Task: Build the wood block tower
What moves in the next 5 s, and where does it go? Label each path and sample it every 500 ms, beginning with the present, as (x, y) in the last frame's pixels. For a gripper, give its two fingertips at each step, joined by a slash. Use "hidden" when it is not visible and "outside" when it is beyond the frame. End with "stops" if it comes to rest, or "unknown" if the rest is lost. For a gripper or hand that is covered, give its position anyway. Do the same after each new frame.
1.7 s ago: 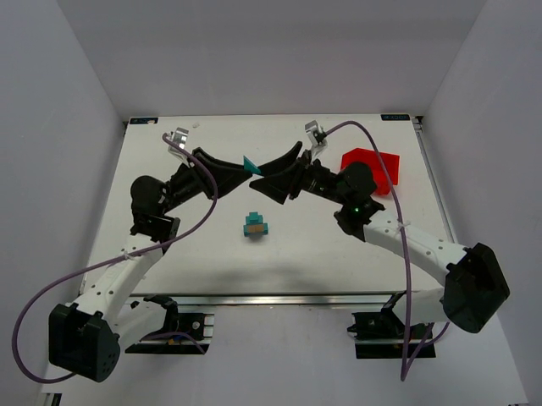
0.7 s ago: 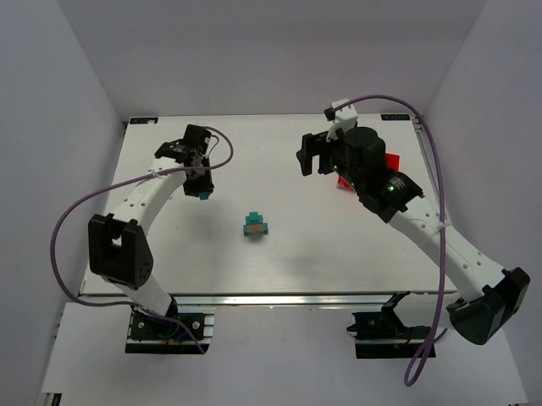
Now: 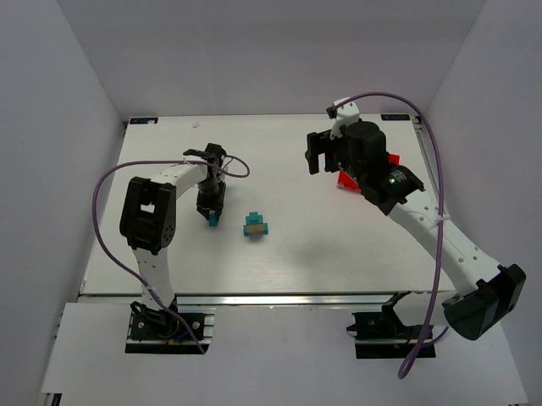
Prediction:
teal triangular block: (213, 220) (213, 219) (213, 219) (213, 219) (213, 219) (213, 219) (214, 215) (227, 196) (248, 173) (256, 192) (255, 205)
robot's left gripper: (209, 219)/(217, 219) (206, 220)/(219, 221) (201, 215)/(216, 213) (204, 212)/(218, 211) (205, 214)/(217, 213) (207, 216)/(219, 215) (209, 217)/(217, 216) (226, 154)/(233, 158) (247, 165)/(249, 173) (260, 190)/(261, 198) (251, 201)/(252, 209)
robot's right gripper: (307, 153)/(335, 144) (306, 154)/(334, 144) (304, 155)/(332, 144) (304, 156)/(331, 145) (304, 156)/(331, 145) (304, 156)/(331, 145) (304, 156)/(331, 145) (305, 154)/(332, 141) (336, 154)/(366, 147) (341, 167)/(371, 161) (340, 169)/(369, 164)

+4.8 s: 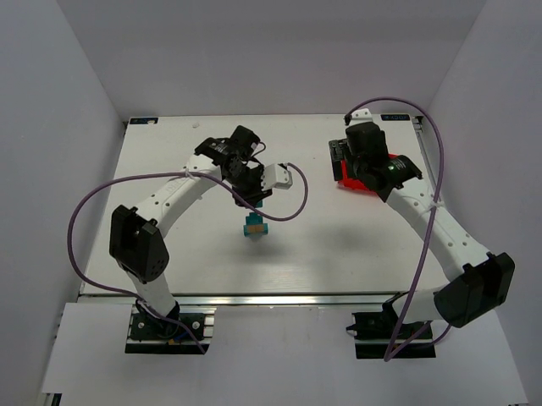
teal triangular block: (255, 204) (255, 208) (255, 211) stops
robot's left gripper: (254, 199)/(255, 207) (253, 199)/(254, 207) (255, 206)/(255, 214) (254, 209)/(255, 216) stops

